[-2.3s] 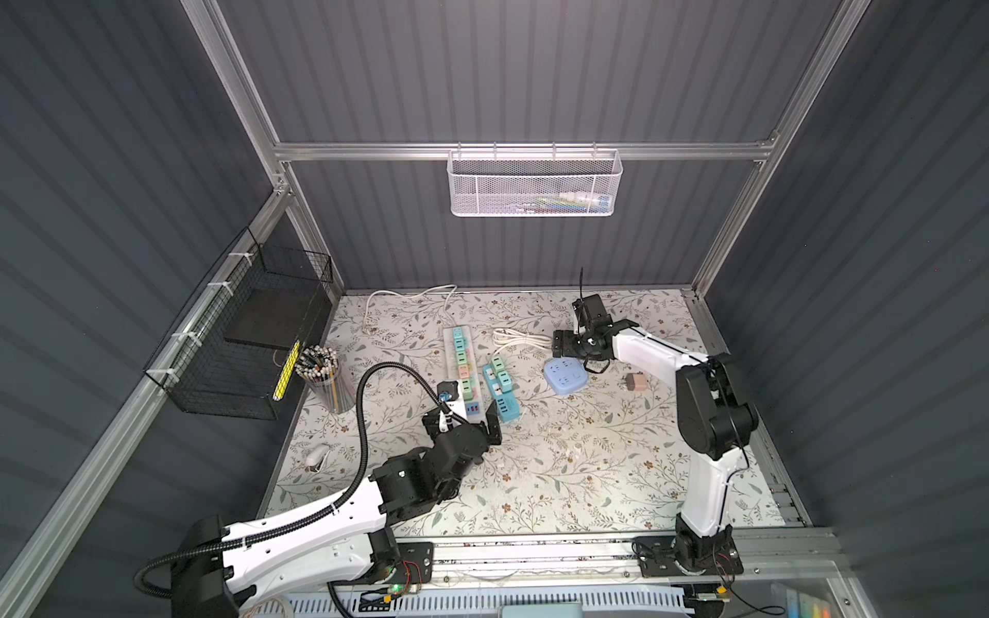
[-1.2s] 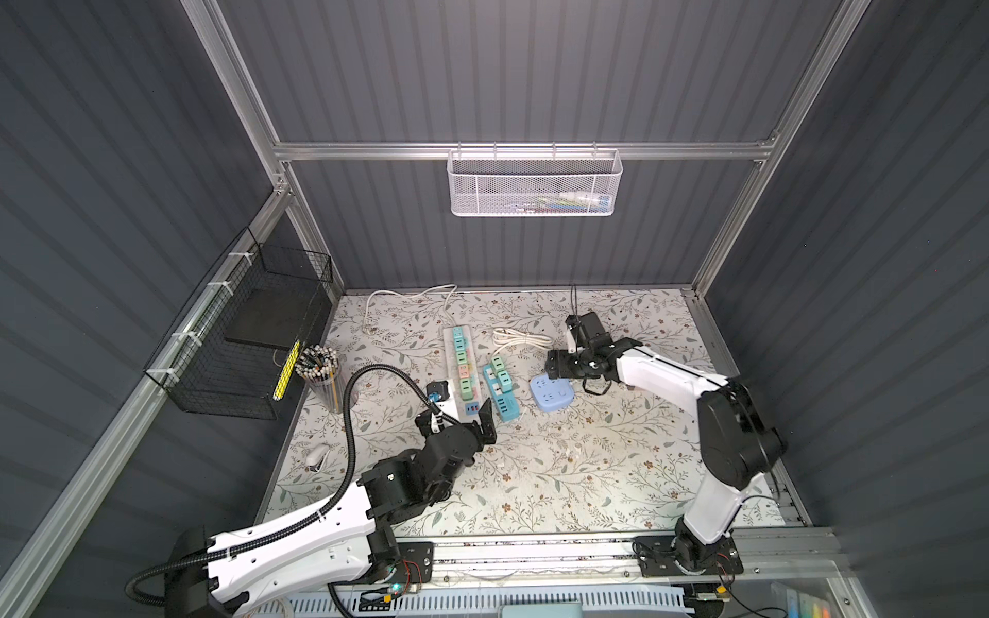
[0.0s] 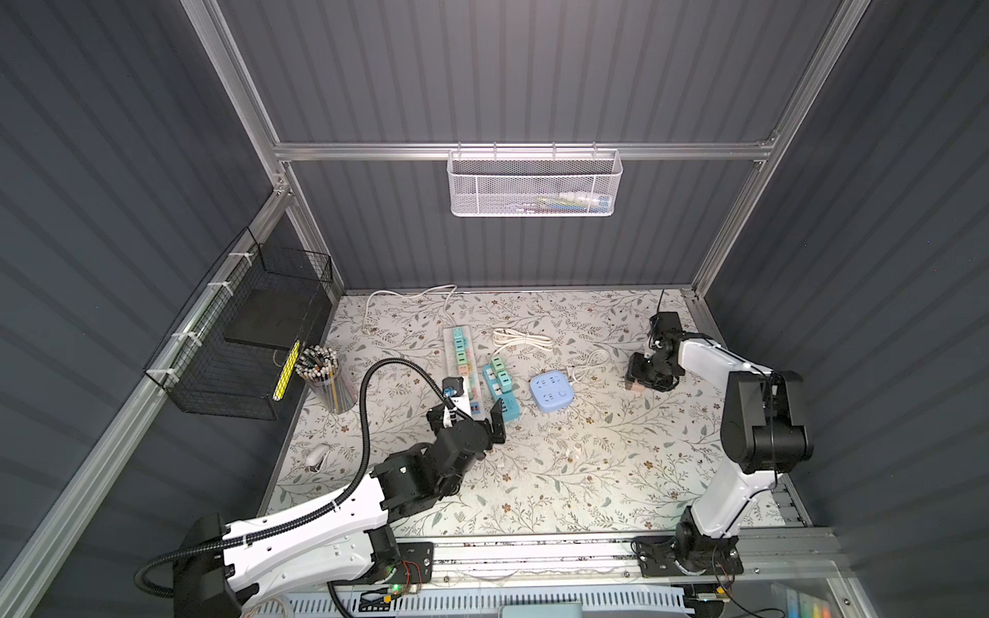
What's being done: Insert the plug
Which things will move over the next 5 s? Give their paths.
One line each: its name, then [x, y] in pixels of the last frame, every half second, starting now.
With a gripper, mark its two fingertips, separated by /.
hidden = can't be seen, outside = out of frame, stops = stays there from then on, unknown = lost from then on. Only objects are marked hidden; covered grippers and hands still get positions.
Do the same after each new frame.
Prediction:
pink plug: [635, 382] hidden hidden hidden [552, 437] hidden hidden hidden [573, 451] [570, 433] [567, 415]
robot's left gripper: [456, 400]/[500, 401] [457, 395]/[501, 397] [458, 395]/[502, 396] [462, 395]/[506, 398] [481, 398]/[523, 408] [507, 393]/[541, 416] [536, 422]/[555, 450] [550, 434]/[558, 449] [548, 433]/[558, 448] [553, 408]/[566, 422] [553, 403]/[566, 418]
robot's right gripper: [625, 378]/[644, 385] [624, 385]/[642, 391] [616, 387]/[634, 392] [563, 438]/[581, 438] [545, 444]/[570, 443] [580, 427]/[614, 428] [611, 424]/[650, 433] [608, 425]/[645, 434] [606, 425]/[641, 431] [581, 412]/[595, 411] [553, 407]/[562, 405]

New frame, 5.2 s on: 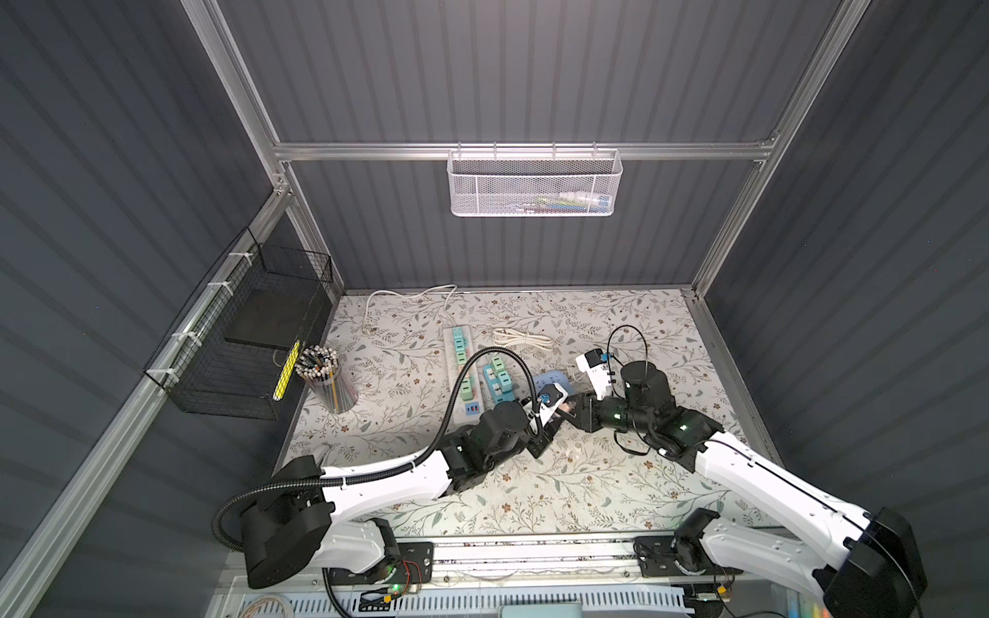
robot's left gripper: [553, 402]/[566, 417] [506, 395]/[536, 415] [444, 409]/[482, 411] [440, 411]/[478, 413] [442, 411]/[480, 415] [442, 412]/[480, 416] [442, 411]/[481, 416] [445, 411]/[484, 416] [450, 406]/[490, 412] stops
robot's right gripper: [552, 406]/[559, 405] [557, 393]/[564, 392] [552, 387]/[562, 386] [548, 387]/[558, 385] stops

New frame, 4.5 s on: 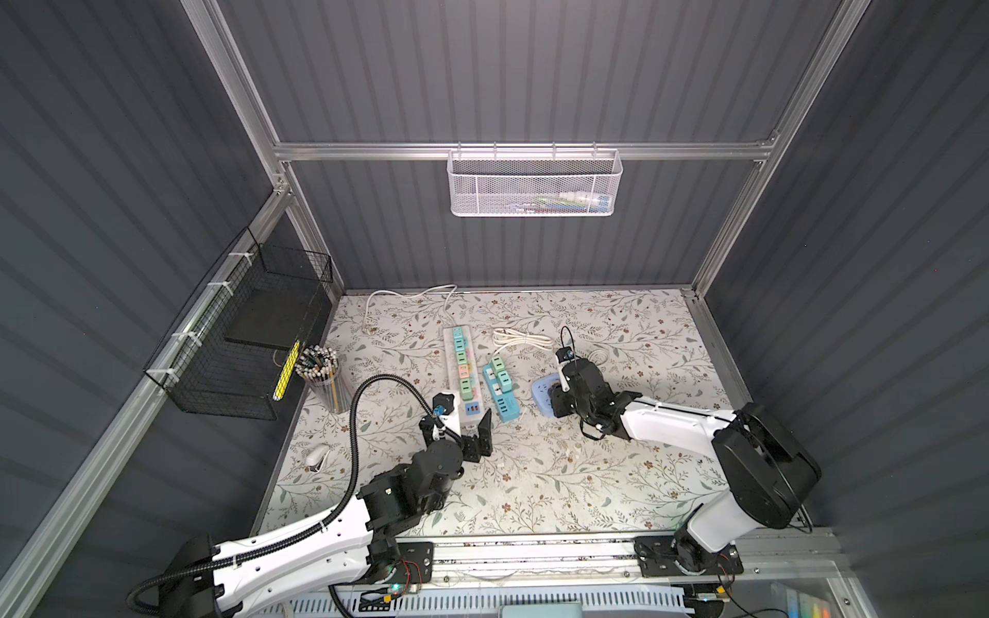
robot's left gripper: [450, 406]/[490, 411] [450, 406]/[490, 411] [450, 406]/[489, 411] [447, 406]/[487, 411] [446, 406]/[486, 413] [443, 400]/[486, 409] [440, 401]/[484, 408] [437, 389]/[484, 396] [436, 385]/[483, 394] [430, 390]/[472, 400] [394, 379]/[435, 380]
robot's right gripper: [550, 392]/[559, 390] [543, 392]/[552, 389] [539, 390]/[548, 387] [536, 388]/[546, 385] [537, 395]/[552, 390] [542, 375]/[562, 369] [542, 380]/[563, 374] [550, 370]/[579, 363] [550, 386]/[584, 376] [561, 388]/[594, 378] [573, 383]/[607, 374]

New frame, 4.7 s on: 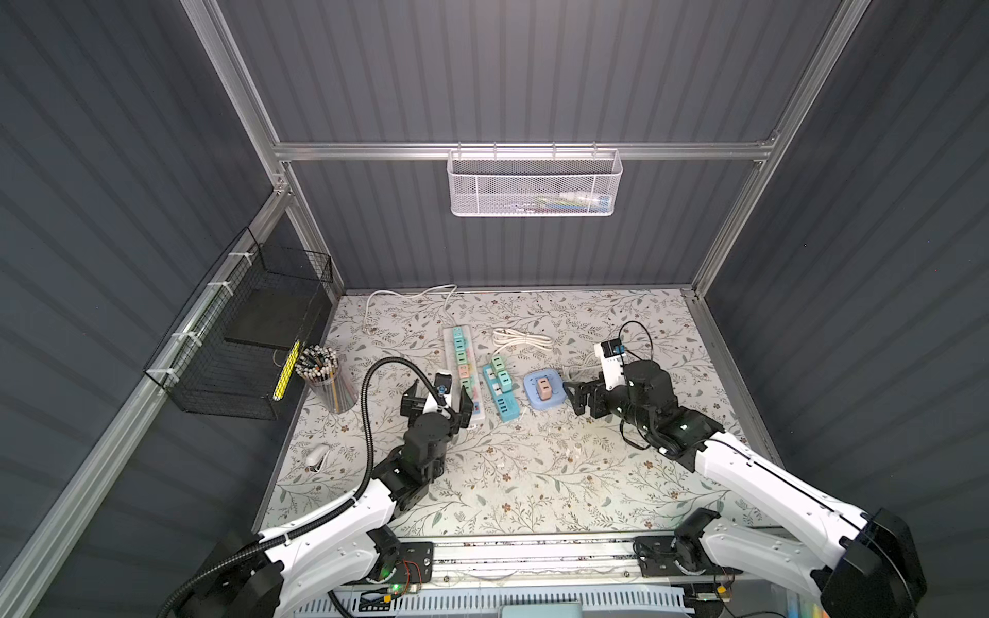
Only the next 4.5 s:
robot's left gripper: [419, 381]/[461, 387] [385, 379]/[426, 378] [383, 387]/[421, 385] [383, 374]/[420, 372] stops
robot's right gripper: [564, 385]/[597, 376] [578, 383]/[612, 374] [581, 388]/[616, 379] [589, 391]/[625, 380] [612, 387]/[651, 376] [630, 376]/[668, 373] [648, 366]/[686, 371] stops

